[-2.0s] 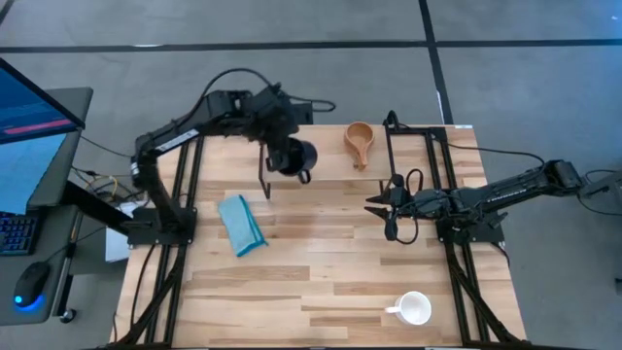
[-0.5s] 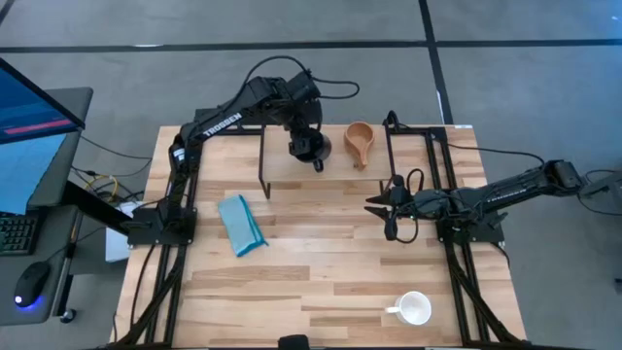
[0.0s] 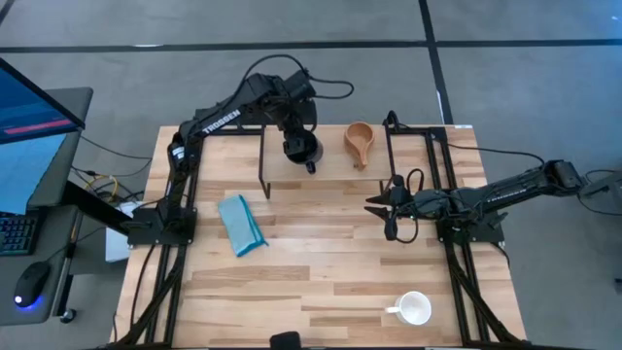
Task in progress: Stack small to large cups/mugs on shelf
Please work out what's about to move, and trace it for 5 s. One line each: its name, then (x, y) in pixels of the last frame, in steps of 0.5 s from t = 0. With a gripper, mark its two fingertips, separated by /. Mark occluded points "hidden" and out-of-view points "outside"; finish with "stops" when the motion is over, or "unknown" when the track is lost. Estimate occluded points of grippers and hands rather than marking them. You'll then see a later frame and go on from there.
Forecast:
robot's left gripper: (301, 133)/(301, 134) (295, 137)/(295, 137) (290, 136)/(290, 136) (294, 135)/(294, 135) (294, 134)/(295, 136) (296, 133)/(297, 135) (299, 131)/(299, 136) (307, 126)/(308, 133) (314, 127)/(315, 134) (318, 126)/(319, 134) (321, 123)/(322, 131)

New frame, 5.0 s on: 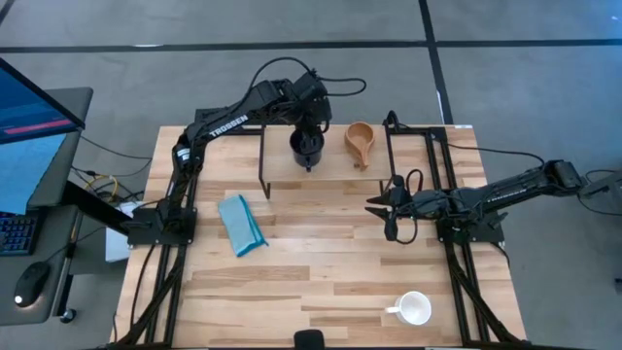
dark blue mug: (307, 148) (307, 148) (307, 148) (307, 148) (307, 148) (307, 148) (309, 148) (315, 148) (321, 148) stops
robot's left gripper: (321, 123)/(322, 131) (310, 107)/(312, 115) (293, 96)/(296, 104) (277, 107)/(280, 115) (276, 132)/(279, 139) (285, 132)/(288, 139) (288, 133)/(291, 139) (291, 135)/(294, 141) (301, 134)/(303, 140) (289, 129)/(292, 135) (269, 134)/(271, 142)

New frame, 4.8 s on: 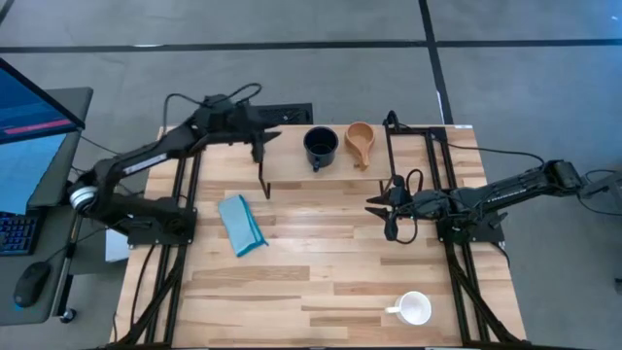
robot's left gripper: (278, 126)/(280, 133) (260, 154)/(261, 161) (261, 185)/(259, 194) (267, 194)/(266, 197) (257, 199)/(257, 200) (256, 193)/(256, 193) (253, 178)/(253, 179) (247, 171)/(247, 172) stops
robot's right gripper: (365, 208)/(366, 200) (364, 207)/(365, 199) (364, 207)/(365, 199) (364, 209)/(365, 201) (364, 213)/(365, 205) (367, 193)/(370, 186) (368, 190)/(370, 183) (367, 190)/(369, 183) (365, 208)/(365, 200) (378, 233)/(377, 228) (400, 256)/(401, 255)

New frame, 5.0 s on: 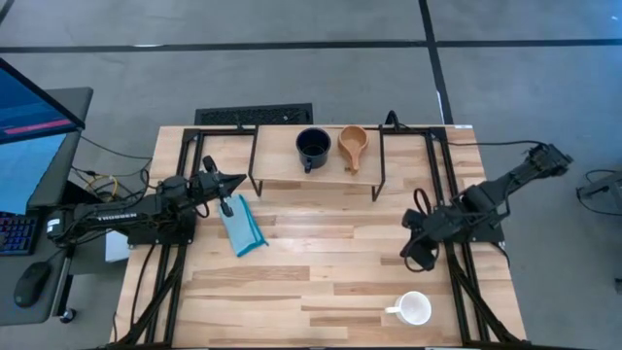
robot's right gripper: (400, 256)/(401, 255) (402, 257)/(403, 254) (399, 261)/(401, 252) (409, 275)/(414, 270) (409, 265)/(411, 262) (408, 294)/(411, 291) (410, 297)/(419, 290) (412, 304)/(423, 297) (421, 311)/(436, 305) (416, 313)/(431, 308) (419, 313)/(428, 309)

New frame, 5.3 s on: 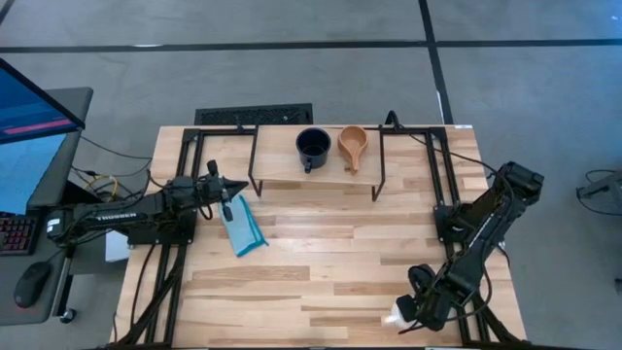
white mug: (408, 312) (377, 288) (339, 258) (323, 258) (313, 262) (305, 264) (297, 267) stops
robot's right gripper: (422, 310)/(425, 309) (396, 288)/(396, 288) (353, 254)/(354, 254) (340, 244)/(340, 244) (312, 252)/(312, 251) (295, 253)/(296, 253) (299, 255)/(299, 253) (300, 256)/(301, 253) (299, 258)/(301, 251) (301, 253)/(304, 243) (332, 209)/(334, 203)

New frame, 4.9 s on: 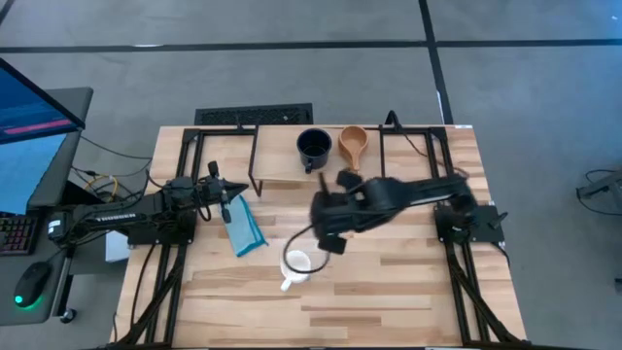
robot's left gripper: (249, 185)/(249, 185) (249, 187)/(249, 187) (250, 187)/(250, 187) (250, 188)/(250, 188) (249, 184)/(249, 184) (247, 178)/(247, 178) (249, 182)/(249, 182) (243, 167)/(245, 172) (242, 174)/(244, 184) (251, 190)/(251, 198) (263, 204)/(262, 211)
robot's right gripper: (325, 217)/(327, 211) (360, 194)/(361, 192) (375, 202)/(375, 201) (370, 216)/(370, 215) (374, 212)/(374, 211) (376, 205)/(376, 204) (376, 202)/(376, 201) stops

